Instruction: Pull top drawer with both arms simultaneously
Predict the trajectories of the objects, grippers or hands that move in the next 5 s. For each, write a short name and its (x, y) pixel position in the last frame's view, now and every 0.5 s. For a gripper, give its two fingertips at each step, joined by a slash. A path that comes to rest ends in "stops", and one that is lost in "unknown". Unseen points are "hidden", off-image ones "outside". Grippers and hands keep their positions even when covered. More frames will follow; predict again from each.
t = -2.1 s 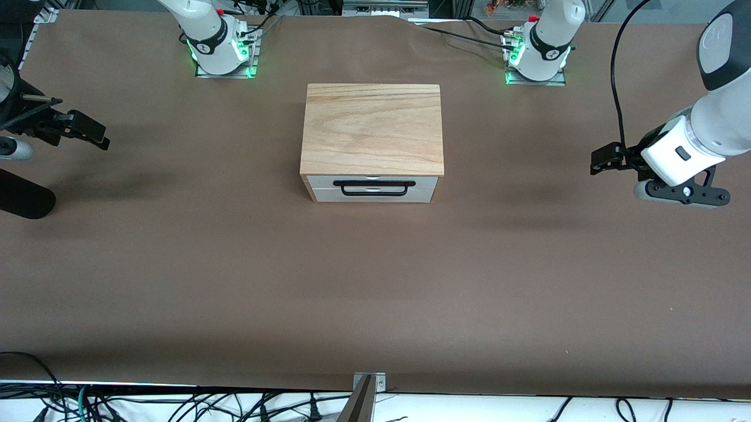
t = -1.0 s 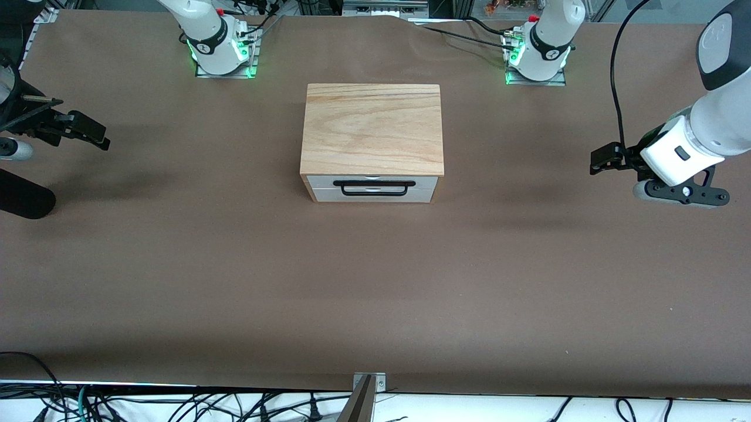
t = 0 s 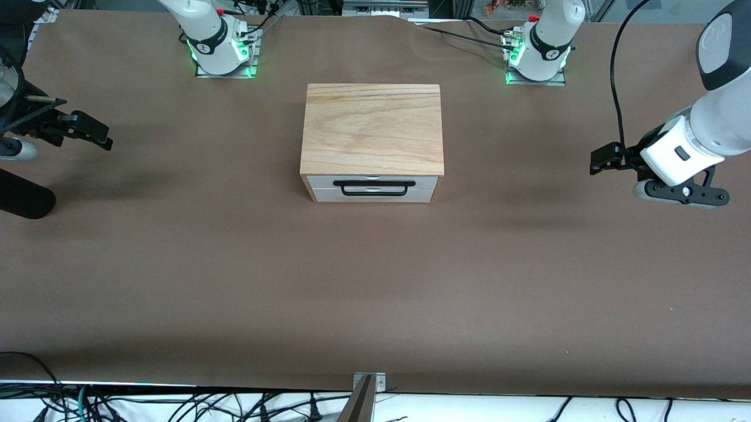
robot's left gripper: (593, 170)/(636, 176) (574, 173)/(614, 180) (560, 176)/(597, 184) (531, 179)/(562, 186) (477, 196)/(495, 204) (439, 201)/(447, 212) (417, 197)/(419, 208) (403, 188)/(403, 199) (396, 185)/(396, 191) stops
robot's right gripper: (63, 142)/(108, 146) (73, 142)/(118, 144) (90, 150)/(134, 151) (165, 171)/(199, 168) (232, 193)/(258, 188) (287, 203)/(300, 193) (326, 200)/(332, 187) (350, 201)/(353, 195) stops

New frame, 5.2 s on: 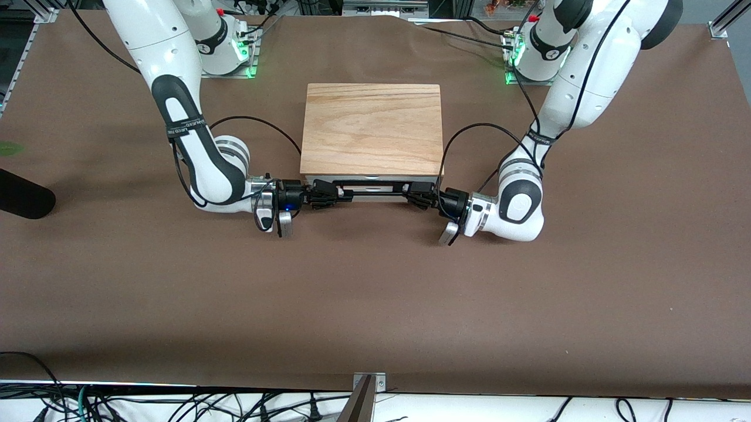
wooden drawer with white front and black handle: (372, 144) (372, 153) (372, 165) (371, 181) (370, 195) (370, 200) (370, 204) (370, 209) stops
robot's left gripper: (394, 186)/(393, 189) (394, 190)/(394, 193) (394, 207)/(394, 210) (392, 225)/(392, 227) (390, 240)/(390, 241) (389, 249)/(389, 250) (389, 251)/(390, 252) (391, 253)/(392, 255) (396, 256)/(399, 261) (399, 255)/(403, 262) (400, 257)/(404, 265)
robot's right gripper: (352, 197)/(353, 194) (352, 202)/(353, 199) (352, 219)/(352, 216) (350, 236)/(350, 233) (347, 249)/(348, 247) (346, 257)/(347, 255) (347, 260)/(348, 257) (346, 262)/(348, 257) (341, 265)/(345, 253) (341, 265)/(344, 253) (333, 266)/(341, 251)

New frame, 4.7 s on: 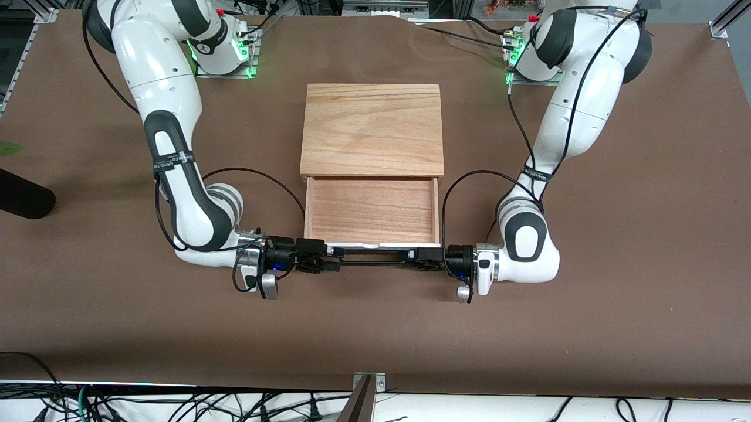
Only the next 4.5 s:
robot's left gripper: (398, 255)/(403, 263) (405, 257)/(408, 266) (437, 254)/(444, 269) (477, 254)/(491, 273) (526, 257)/(548, 279) (569, 262)/(600, 288) (619, 250)/(662, 273) (634, 198)/(679, 210) (621, 166)/(665, 173) (616, 152)/(659, 159)
robot's right gripper: (340, 266)/(344, 253) (319, 270)/(330, 251) (287, 276)/(305, 251) (202, 265)/(227, 236) (98, 235)/(136, 205) (65, 168)/(113, 158) (65, 145)/(110, 146) (34, 145)/(82, 147) (38, 144)/(85, 147) (41, 142)/(87, 145)

